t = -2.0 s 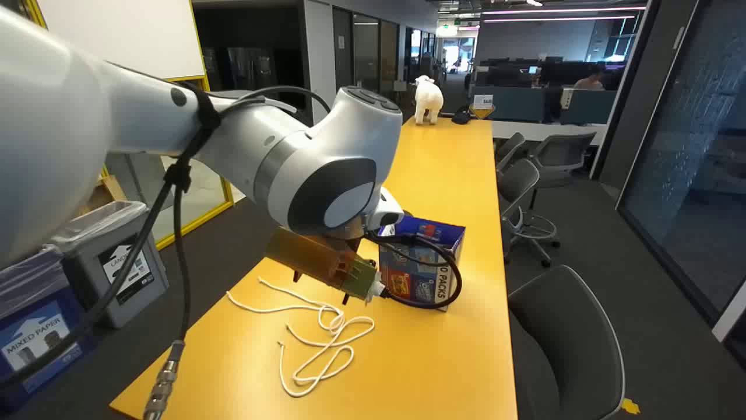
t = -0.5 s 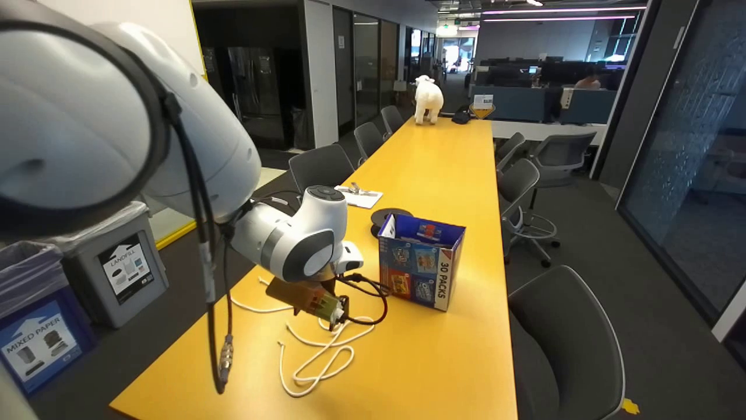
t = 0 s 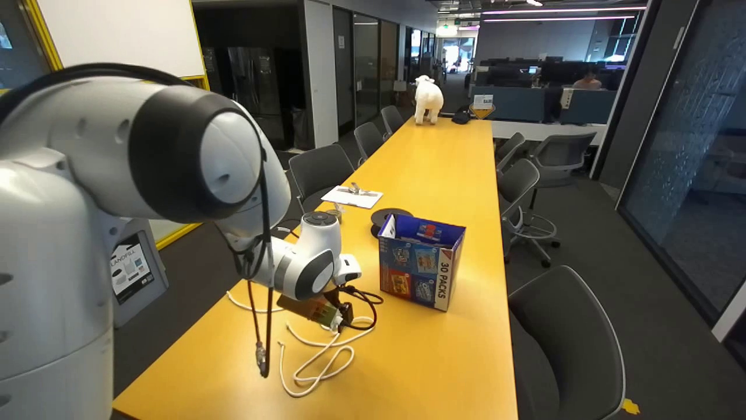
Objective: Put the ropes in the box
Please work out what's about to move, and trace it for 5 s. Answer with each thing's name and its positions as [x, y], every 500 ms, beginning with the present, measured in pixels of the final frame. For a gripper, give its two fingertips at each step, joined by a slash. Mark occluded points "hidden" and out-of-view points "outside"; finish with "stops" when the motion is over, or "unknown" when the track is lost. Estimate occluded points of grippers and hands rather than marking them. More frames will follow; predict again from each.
short white rope: [298, 307] [298, 307] [298, 307] [298, 307] [298, 307] [299, 307] [302, 309] [305, 310] [311, 307] [322, 291] [342, 250]
long white rope: [322, 355] [322, 355] [322, 355] [322, 355] [322, 355] [322, 355] [322, 354] [323, 354] [327, 350] [334, 336] [346, 303]
gripper: [340, 329]/[311, 318] [354, 330]/[328, 320] [356, 331]/[331, 323] [356, 328]/[332, 320] [358, 328]/[333, 320] [357, 330]/[331, 323] [356, 329]/[335, 324] [352, 327]/[347, 326] [355, 326]/[353, 325] [366, 292]/[364, 291] [363, 227]/[361, 226]

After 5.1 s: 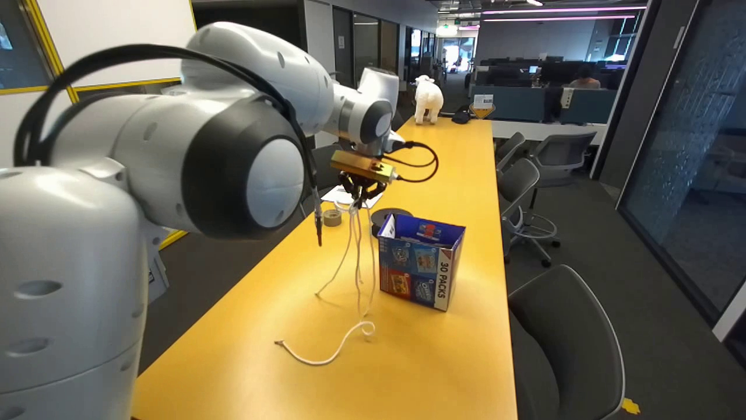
short white rope: [347, 239] [347, 179] [370, 164] [395, 152] [415, 153] [435, 153] [443, 155] [439, 172] [433, 196] [429, 210] [419, 227]
long white rope: [350, 294] [337, 231] [358, 212] [382, 196] [398, 195] [413, 195] [422, 198] [424, 212] [424, 232] [423, 243] [411, 259]
gripper: [360, 208]/[358, 207] [349, 137]/[347, 136] [360, 104]/[359, 103] [395, 103]/[394, 102] [427, 103]/[426, 101] [442, 99]/[442, 97] [436, 110]/[436, 108] [436, 131]/[435, 130] [432, 158]/[432, 157] [426, 173]/[425, 172] [415, 199]/[414, 198]

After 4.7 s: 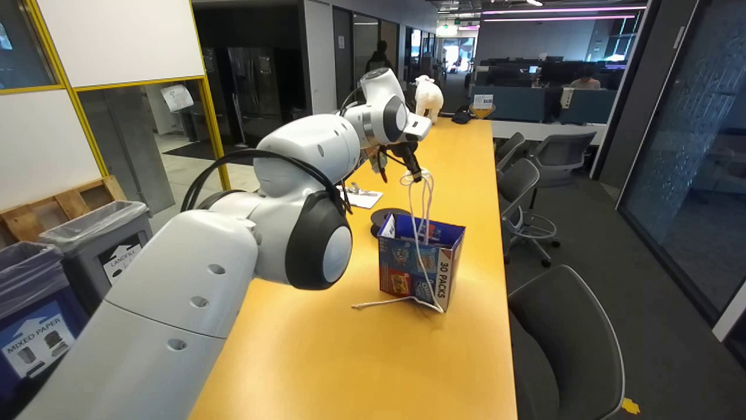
short white rope: [422, 217] [418, 232] [417, 241] hidden hidden hidden hidden hidden hidden hidden hidden
long white rope: [418, 247] [408, 264] [405, 270] [403, 278] stops
gripper: [420, 181]/[419, 180] [415, 208]/[414, 207] [415, 225]/[414, 224] [421, 231]/[419, 229] [420, 239]/[412, 226] [418, 225]/[405, 209] [411, 221]/[393, 209] [407, 243]/[384, 234] [428, 259]/[402, 249] [431, 309]/[409, 290] [421, 322]/[403, 301]

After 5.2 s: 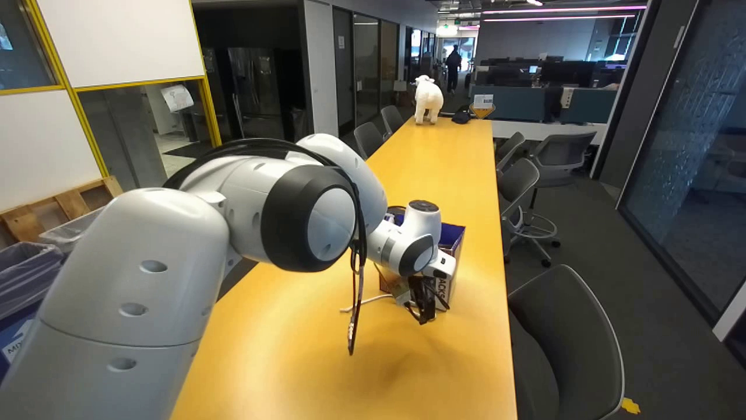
long white rope: [402, 280] [402, 280] [402, 280] [402, 280] [402, 282] [401, 284] [401, 285] [405, 279] [411, 267] [417, 257] [421, 238]
gripper: [423, 323]/[408, 300] [433, 330]/[422, 307] [432, 333]/[423, 311] [433, 335]/[424, 314] [434, 335]/[425, 314] [432, 331]/[427, 320] [428, 325]/[427, 324] [430, 315]/[429, 314] [433, 266]/[432, 264] [431, 228]/[430, 226] [425, 182]/[425, 180]

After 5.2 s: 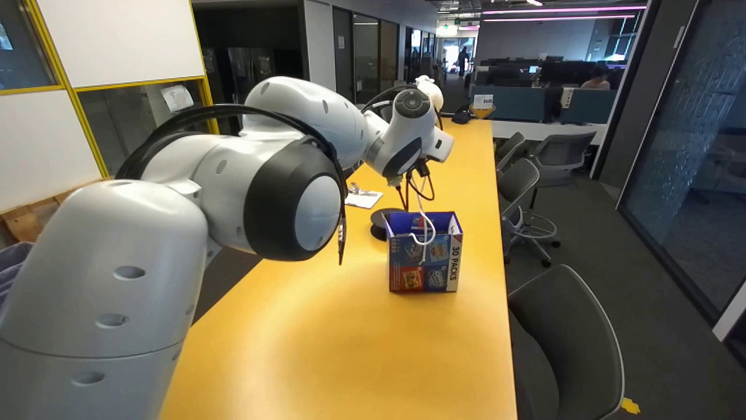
long white rope: [422, 229] [415, 222] [408, 216] [413, 221] [422, 232] hidden hidden hidden hidden hidden hidden
gripper: [420, 168]/[419, 166] [408, 135]/[408, 134] [409, 135]/[408, 133] [411, 160]/[410, 159] [417, 182]/[416, 180] [424, 205]/[416, 192] [420, 224]/[401, 208] [413, 231]/[387, 221] [403, 235]/[375, 227] [383, 240]/[353, 230] [346, 283]/[313, 271]

